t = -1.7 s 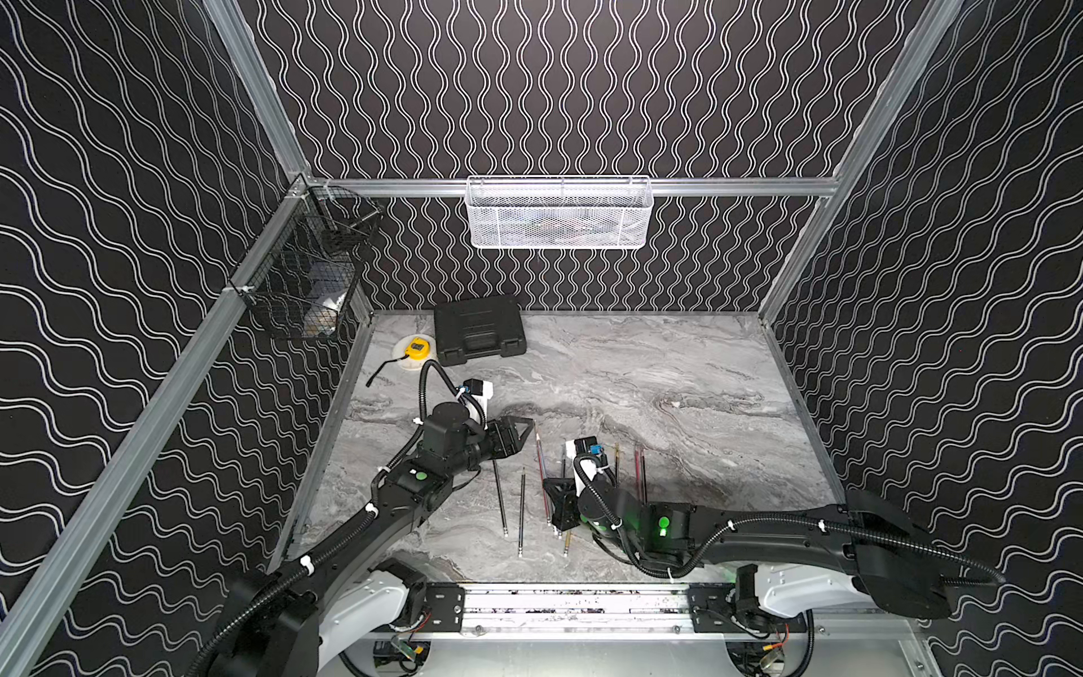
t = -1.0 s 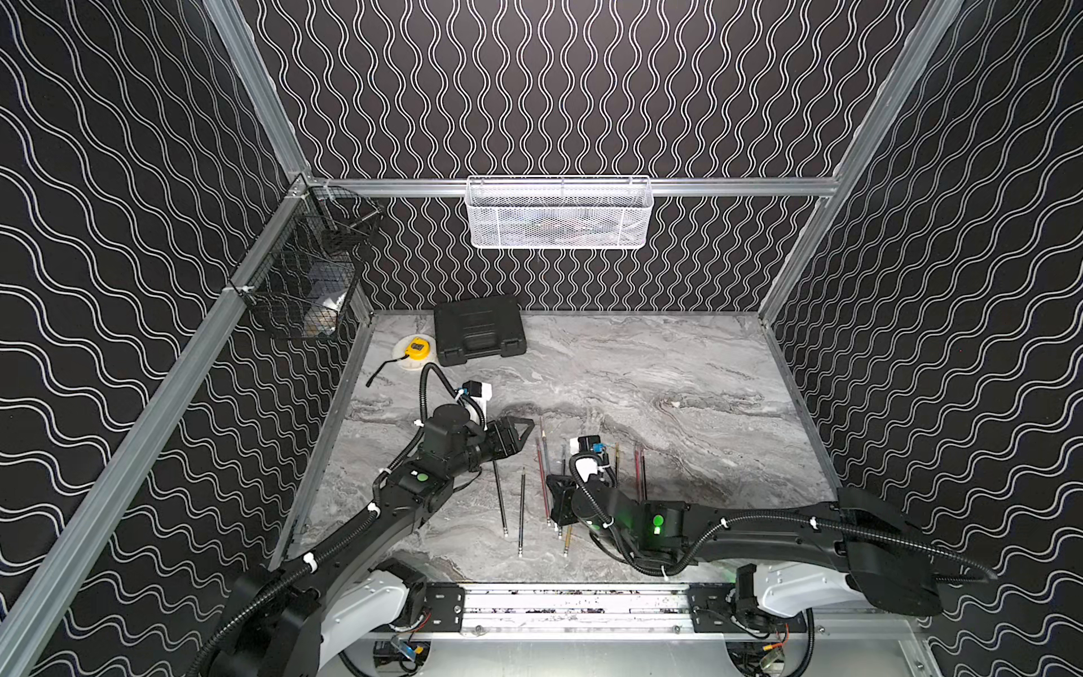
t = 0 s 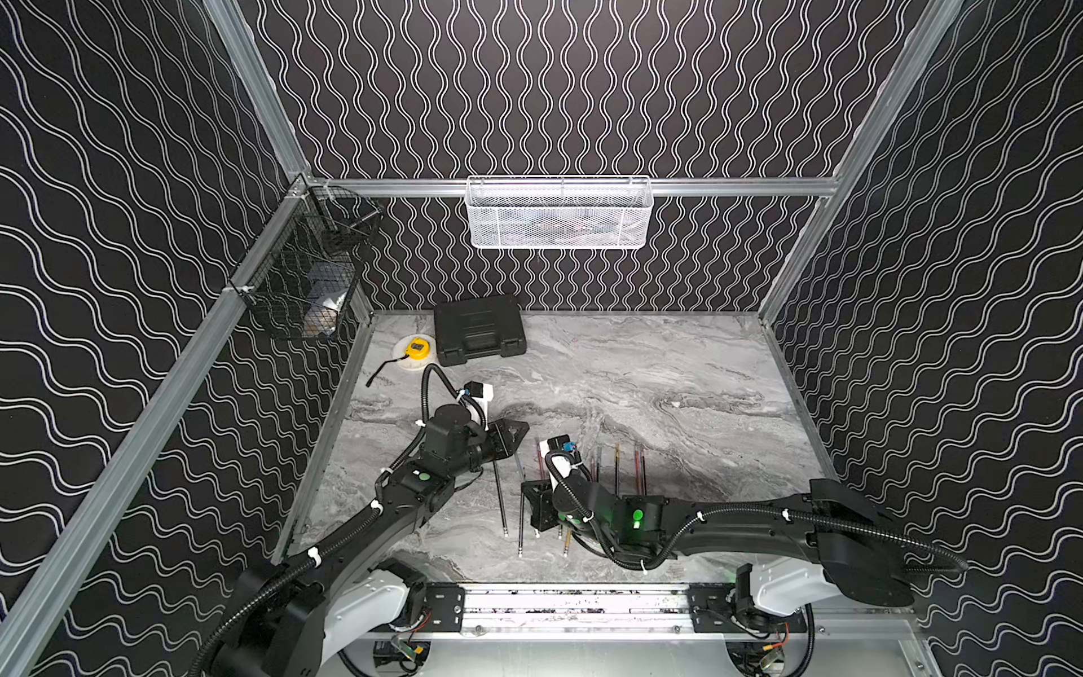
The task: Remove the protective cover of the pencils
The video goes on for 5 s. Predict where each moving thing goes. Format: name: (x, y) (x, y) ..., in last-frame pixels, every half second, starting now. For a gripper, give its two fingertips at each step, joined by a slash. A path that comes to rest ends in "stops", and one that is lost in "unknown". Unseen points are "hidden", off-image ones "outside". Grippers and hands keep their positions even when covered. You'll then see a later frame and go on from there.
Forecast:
robot's left gripper: (524, 427)/(529, 426) (524, 428)/(530, 427) (526, 426)/(529, 425) (526, 425)/(529, 424) (526, 427)/(529, 426) (524, 429)/(527, 428) (526, 432)/(529, 430) (518, 432)/(521, 431) (501, 399)/(504, 397) (514, 405)/(517, 403) (524, 410)/(527, 409)
robot's right gripper: (522, 484)/(522, 484) (520, 481)/(520, 481) (524, 477)/(524, 477) (520, 477)/(528, 475) (513, 475)/(521, 472) (516, 476)/(517, 476) (520, 480)/(521, 480) (519, 481)/(520, 481) (503, 500)/(503, 500) (508, 485)/(527, 475) (508, 455)/(525, 448)

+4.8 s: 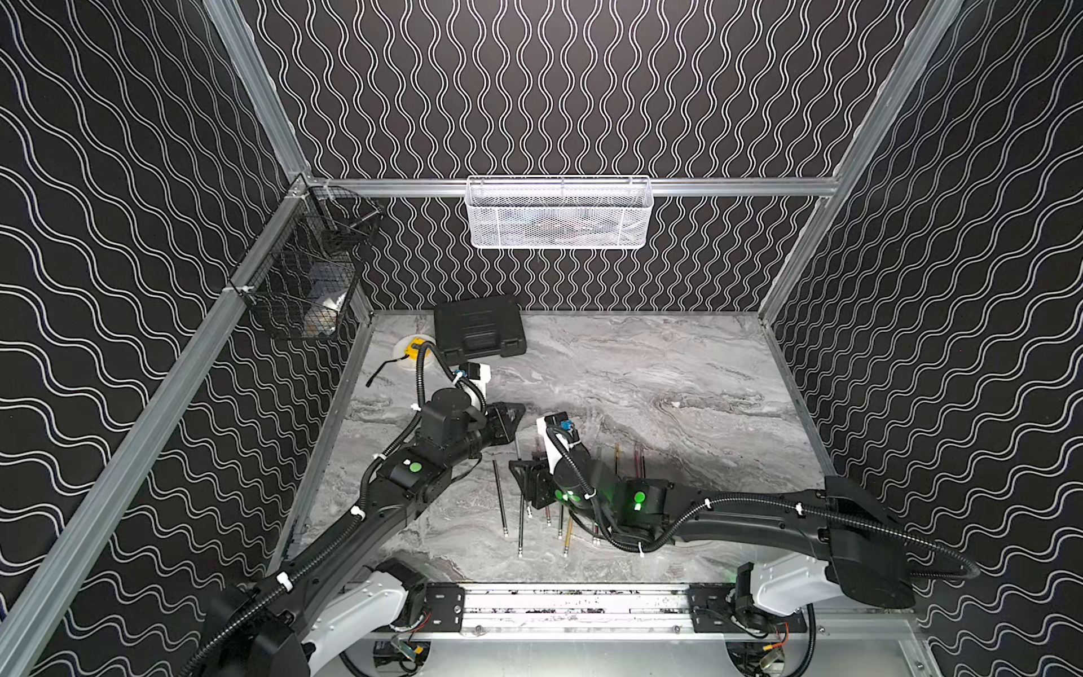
blue-grey pencil: (526, 467) (529, 470) (532, 473) (533, 481) (525, 499) (548, 511) (546, 517) (543, 515) (537, 512) stops
robot's left gripper: (521, 408)/(525, 408) (524, 410)/(528, 410) (526, 415)/(529, 415) (529, 414)/(532, 413) (507, 385)/(511, 384) (504, 399)/(508, 398) (510, 420)/(514, 420) (521, 431)/(525, 430) stops
robot's right gripper: (509, 461)/(530, 453) (513, 453)/(513, 453) (515, 462)/(516, 461) (521, 464)/(522, 463) (510, 486)/(511, 485) (539, 494)/(540, 494) (536, 502)/(537, 502) (531, 504)/(533, 504) (532, 498)/(533, 498) stops

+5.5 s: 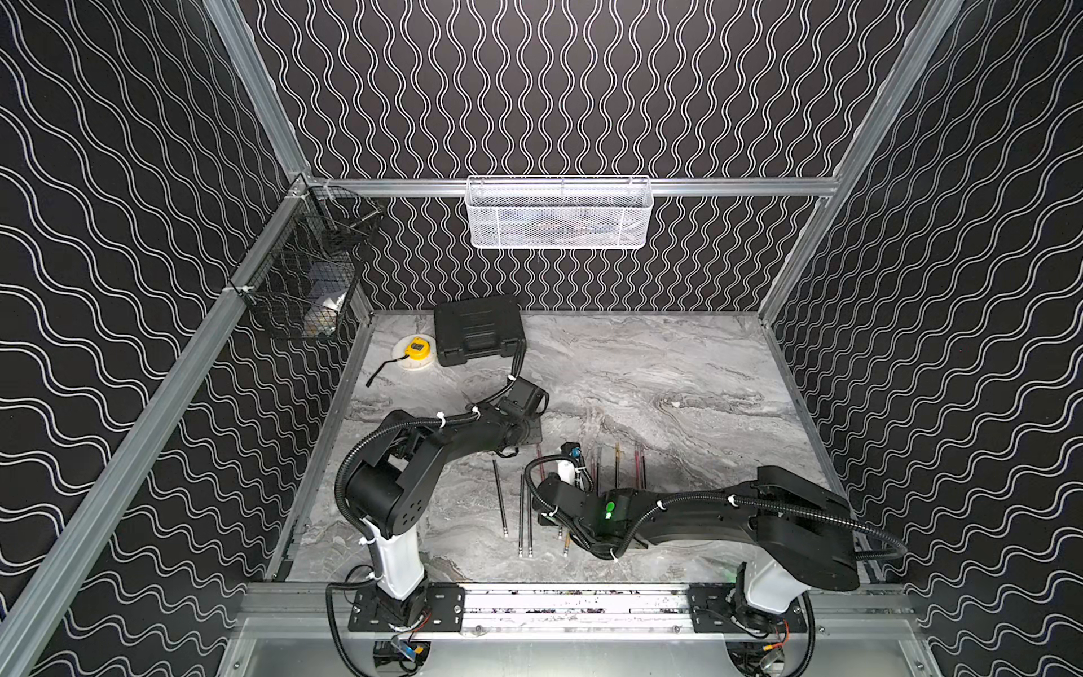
robot's left gripper: (523, 431)/(527, 431) (514, 438)/(524, 437) (513, 436)/(528, 435) (496, 427)/(519, 423) (474, 426)/(499, 419) (468, 429)/(493, 422) (465, 431)/(491, 423) (508, 434)/(533, 431) (527, 431)/(547, 431) (536, 433)/(544, 432) (536, 434)/(539, 434)

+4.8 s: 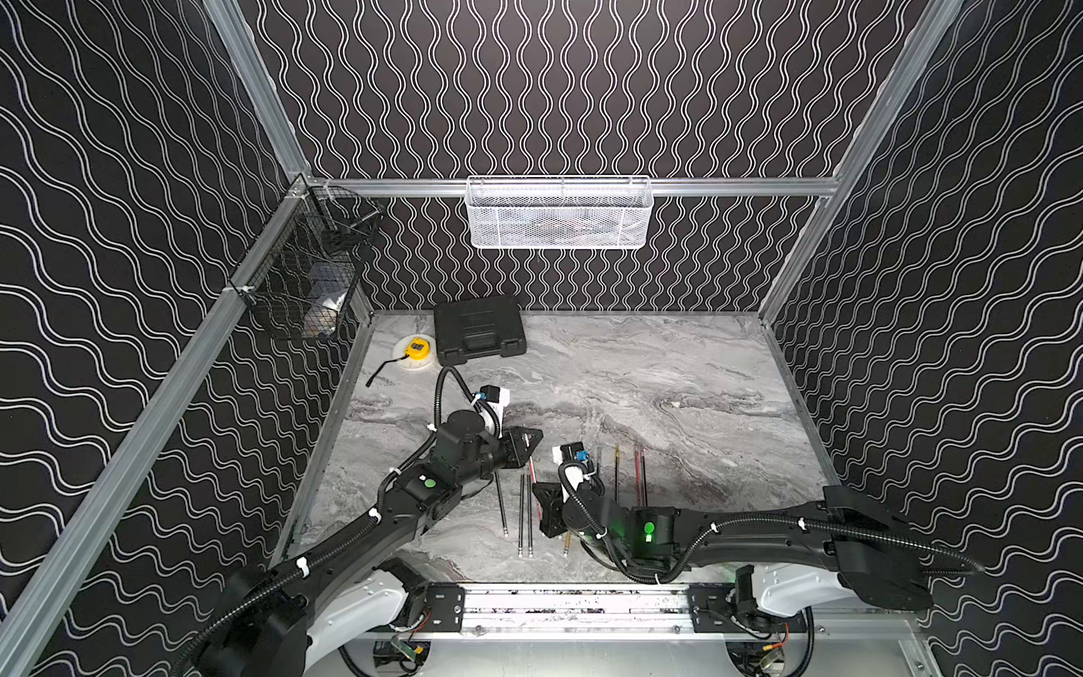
robot's left gripper: (539, 434)/(542, 433) (532, 433)/(535, 433) (531, 435)/(534, 435) (533, 436)/(537, 435) (533, 437)/(536, 436) (516, 411)/(519, 410) (514, 411)/(517, 410) (526, 425)/(530, 424) (537, 435)/(540, 434) stops
robot's right gripper: (533, 484)/(534, 484) (517, 483)/(534, 476) (521, 475)/(521, 475) (523, 478)/(524, 477) (525, 481)/(526, 480) (514, 504)/(515, 504) (538, 498)/(539, 498) (543, 500)/(544, 500) stops

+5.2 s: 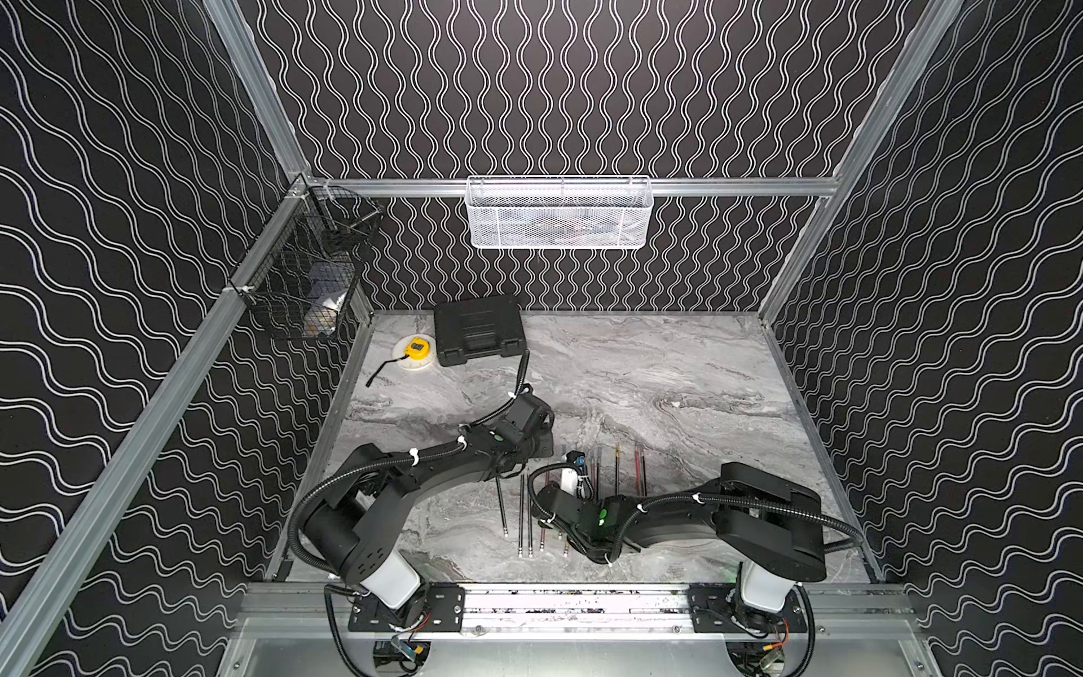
robot's left gripper: (541, 437)/(545, 437) (541, 443)/(545, 443) (540, 443)/(543, 443) (537, 447)/(543, 447) (536, 445)/(545, 445) (533, 428)/(545, 428) (483, 427)/(503, 423) (465, 429)/(486, 424) (464, 431)/(485, 426) (469, 433)/(490, 429) (501, 434)/(526, 434)
robot's right gripper: (544, 496)/(550, 497) (543, 491)/(550, 491) (558, 489)/(566, 489) (567, 488)/(577, 488) (562, 488)/(571, 489) (559, 489)/(568, 489) (556, 490)/(564, 490) (552, 485)/(559, 485) (556, 485)/(558, 485) stops

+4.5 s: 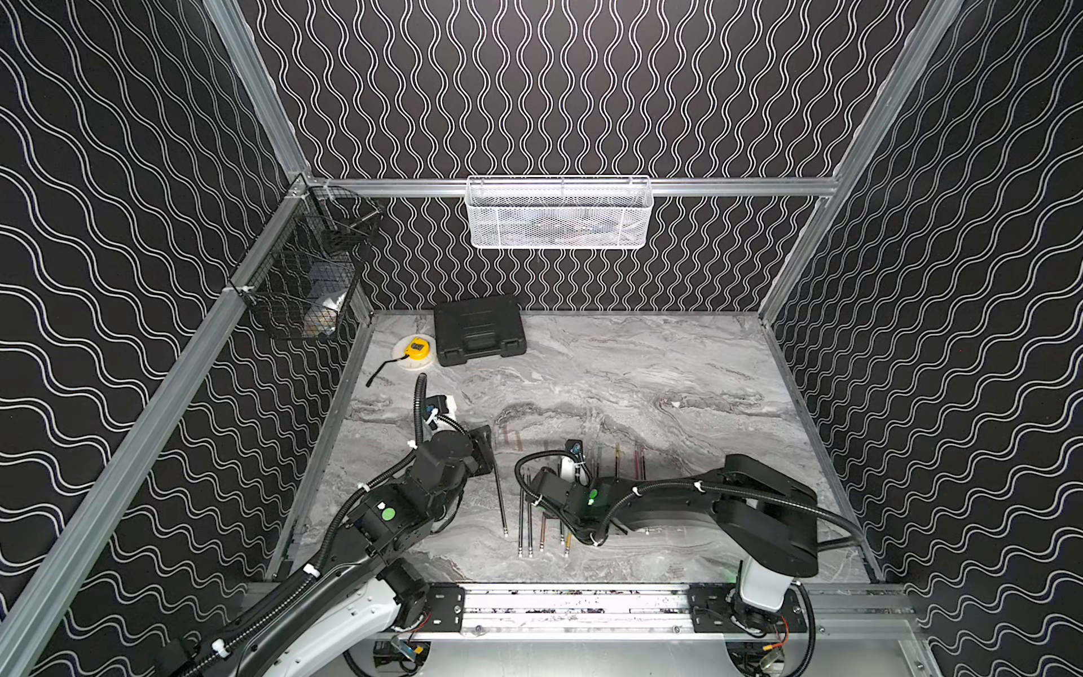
dark pencil: (558, 486) (560, 493) (562, 499) (557, 499) (552, 499) (544, 499) stops
robot's left gripper: (469, 433)/(490, 429) (501, 434)/(526, 434) (521, 447)/(546, 449) (527, 445)/(549, 446) (532, 446)/(547, 446) stops
robot's right gripper: (558, 488)/(558, 488) (563, 487)/(563, 487) (557, 485)/(557, 485) (555, 484)/(555, 484) (547, 484)/(547, 484) (539, 484)/(539, 484) (538, 485)/(539, 485) (531, 486)/(541, 482) (524, 484)/(530, 482) stops

